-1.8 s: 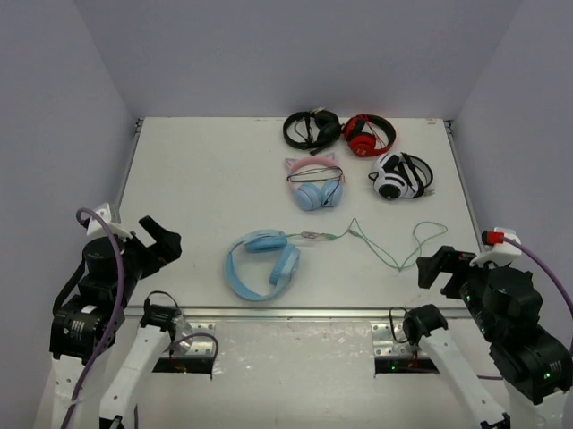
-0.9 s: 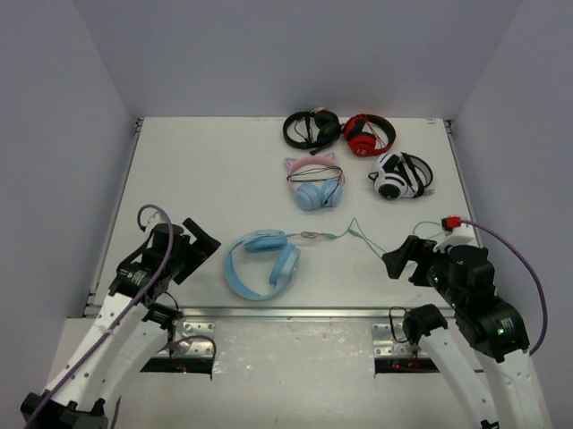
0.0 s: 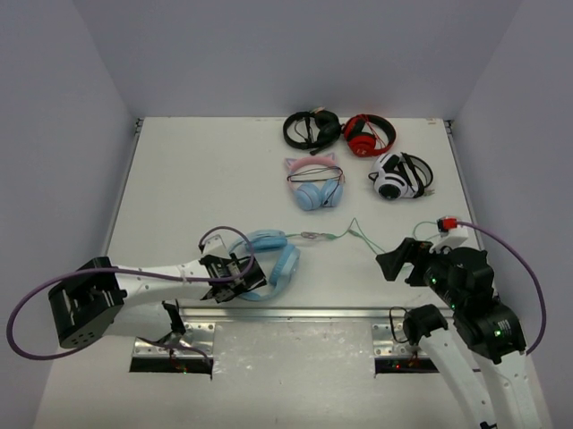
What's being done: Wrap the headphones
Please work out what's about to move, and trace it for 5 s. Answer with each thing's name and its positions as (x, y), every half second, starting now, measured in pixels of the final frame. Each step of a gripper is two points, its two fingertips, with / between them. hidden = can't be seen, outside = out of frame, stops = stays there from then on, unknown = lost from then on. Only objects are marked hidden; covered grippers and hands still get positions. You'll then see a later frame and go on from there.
light blue headphones: (262, 265) (279, 263) (263, 224) (247, 194) (250, 181) (267, 192) (256, 191) (235, 177) (233, 173) stops
green headphone cable: (381, 244) (385, 251) (374, 251) (355, 258) (351, 256) (348, 256) (340, 260) (333, 259) (329, 255) (328, 251) (328, 247)
robot's left gripper: (226, 289)/(238, 283) (235, 276)/(237, 275) (210, 229)/(213, 228) (191, 189)/(193, 189) (188, 182)/(191, 182) (229, 178)/(231, 179) (211, 179)/(213, 179) (178, 177)/(180, 176) stops
robot's right gripper: (379, 255)/(409, 257) (350, 268)/(368, 253) (332, 248)/(346, 228) (321, 244)/(321, 243) (349, 228)/(351, 227) (348, 221)/(349, 220) (321, 240)/(326, 234) (330, 258)/(335, 252) (324, 268)/(334, 259) (319, 274)/(341, 256) (318, 259)/(330, 251)

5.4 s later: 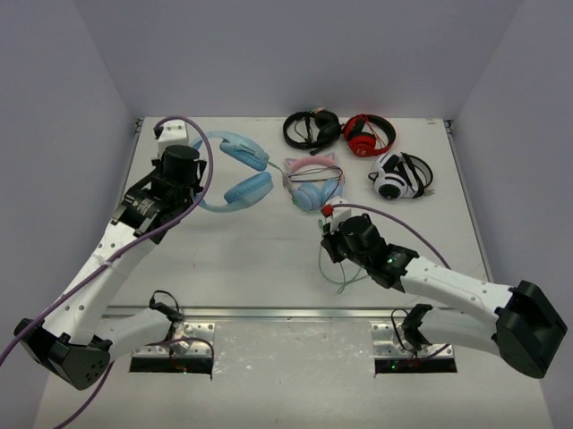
light blue headphones: (235, 170) (271, 196) (294, 225) (298, 239) (303, 247) (299, 241) (296, 231) (297, 228) (298, 227) (292, 214) (266, 179)
green headphone cable: (329, 243) (337, 250) (341, 256) (342, 255) (336, 254) (335, 251) (332, 252) (331, 254) (332, 251) (332, 248) (331, 246)
robot's left gripper: (182, 174)/(184, 174) (253, 190)/(255, 191) (263, 203)/(265, 204) (271, 214)/(273, 215) (276, 215)/(277, 217) (270, 209)/(272, 210) (262, 204)/(264, 205) (266, 205)/(268, 207) (265, 202)/(267, 203) (252, 195)/(254, 196) (209, 174)/(212, 174)
robot's right gripper: (321, 242)/(322, 242) (322, 207)/(322, 207) (320, 234)/(320, 233) (331, 207)/(331, 207) (318, 214)/(318, 214) (312, 211)/(312, 210) (313, 213)/(313, 213) (298, 237)/(298, 237) (300, 216)/(300, 216) (317, 207)/(317, 206) (353, 217)/(361, 207)

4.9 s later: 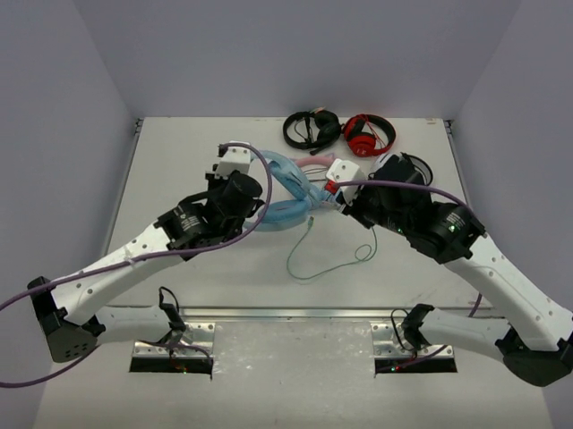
light blue headphones: (276, 190) (249, 160) (244, 159) (245, 160) (265, 161) (296, 208) (298, 217) (300, 225) (300, 221) (300, 216) (299, 214)
green headphone cable: (335, 248) (324, 244) (321, 247) (321, 251) (328, 247) (347, 247) (340, 249) (338, 247) (334, 243) (331, 239) (329, 237)
robot's left gripper: (223, 182)/(226, 183) (184, 154)/(187, 153) (188, 159)/(191, 159) (186, 159)/(189, 159) (198, 157)/(201, 157) (251, 186)/(253, 187) (260, 190)/(262, 191) (263, 199)/(265, 200) (261, 197)/(263, 198) (258, 193)/(260, 194) (255, 193)/(257, 195)
robot's right gripper: (345, 202)/(347, 198) (337, 275)/(356, 247) (330, 252)/(351, 223) (327, 238)/(336, 227) (338, 234)/(339, 234) (367, 185)/(367, 185) (331, 206)/(331, 205) (321, 197)/(321, 196) (313, 195)/(317, 188) (309, 188)/(313, 183) (305, 190)/(309, 185)

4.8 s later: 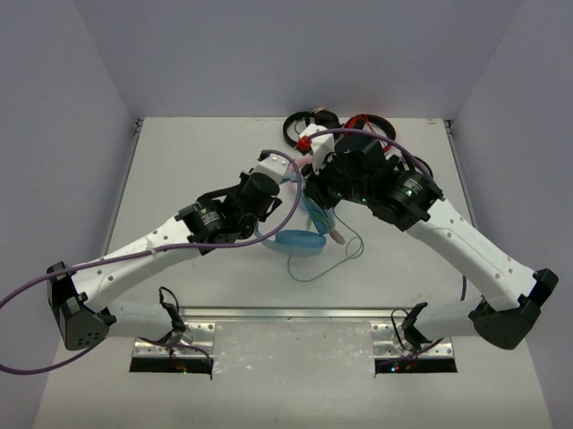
light blue headphones: (299, 214) (299, 214) (300, 216) (300, 212) (300, 197) (297, 164) (284, 122) (261, 99) (252, 113) (255, 148) (276, 187)
green headphone cable: (329, 238) (329, 234) (328, 232) (331, 228) (328, 222) (316, 201) (288, 172) (264, 167) (256, 180) (271, 186) (296, 193)
robot's left gripper: (256, 193)/(258, 194) (256, 194)/(258, 195) (257, 195)/(259, 196) (255, 191)/(257, 192) (253, 181)/(255, 181) (244, 155)/(247, 155) (229, 135)/(232, 134) (194, 111)/(197, 109) (187, 105)/(190, 104) (195, 160)/(198, 159) (229, 181)/(232, 181)
robot's right gripper: (305, 191)/(310, 186) (302, 184)/(307, 180) (301, 183)/(306, 179) (335, 175)/(344, 170) (330, 192)/(332, 191) (290, 184)/(292, 180) (259, 206)/(259, 205) (238, 238)/(238, 237) (243, 258)/(243, 258) (248, 216)/(248, 215) (288, 166)/(289, 166)

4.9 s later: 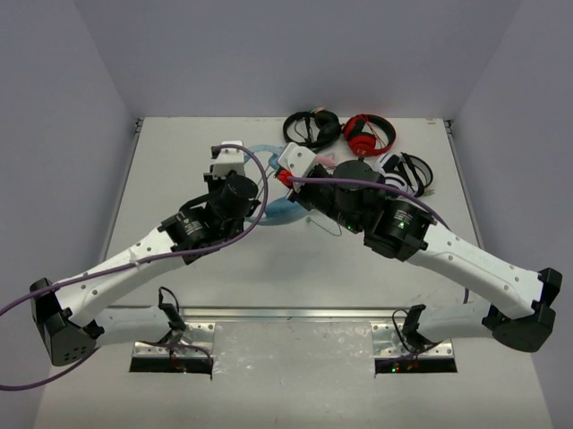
light blue headphones: (274, 185) (289, 197) (292, 204) (292, 206) (292, 204) (291, 203) (291, 202) (290, 204) (282, 195) (269, 154) (282, 180)
green headphone cable: (295, 193) (299, 193) (303, 196) (304, 197) (304, 196) (303, 198) (302, 198) (302, 194) (300, 181) (286, 179) (301, 198)
robot's left gripper: (226, 178)/(229, 178) (242, 189)/(245, 189) (237, 191)/(240, 192) (245, 193)/(248, 194) (239, 184)/(242, 185) (236, 183)/(239, 184) (237, 182)/(240, 183) (247, 180)/(250, 181) (228, 177)/(230, 178) (207, 151)/(210, 150) (224, 166)/(227, 166)
robot's right gripper: (283, 171)/(283, 171) (307, 153)/(308, 152) (310, 160)/(311, 159) (310, 157)/(310, 156) (318, 161)/(318, 160) (322, 157)/(330, 146) (303, 172)/(307, 161) (305, 158)/(305, 158) (313, 156)/(313, 155) (311, 198)/(311, 197) (302, 172)/(302, 171)

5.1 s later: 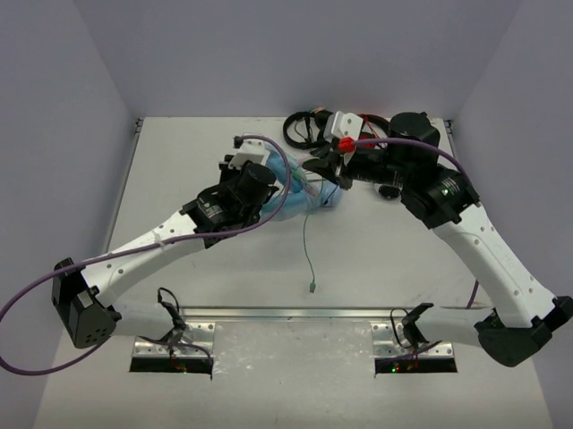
light blue headphones: (284, 185) (294, 204) (299, 208) (297, 212) (295, 182) (276, 126) (258, 99) (252, 124) (266, 163) (281, 192) (293, 206)
green headphone cable: (304, 201) (310, 191) (313, 196) (305, 204) (298, 183) (277, 139) (260, 126) (251, 148) (262, 175) (277, 195) (292, 206)
robot's left gripper: (227, 172)/(230, 173) (247, 184)/(250, 185) (253, 187)/(256, 188) (245, 177)/(249, 179) (239, 158)/(242, 159) (198, 128)/(202, 127) (200, 85)/(203, 84) (199, 127)/(201, 126) (203, 171)/(206, 170) (243, 176)/(245, 177) (258, 180)/(260, 181)
robot's right gripper: (304, 164)/(304, 163) (328, 141)/(329, 140) (340, 141)/(341, 140) (305, 166)/(308, 161) (271, 177)/(272, 174) (269, 223)/(270, 221) (265, 242)/(265, 242) (246, 255)/(246, 254) (252, 224)/(252, 223) (278, 186)/(278, 185) (305, 159)/(305, 158)

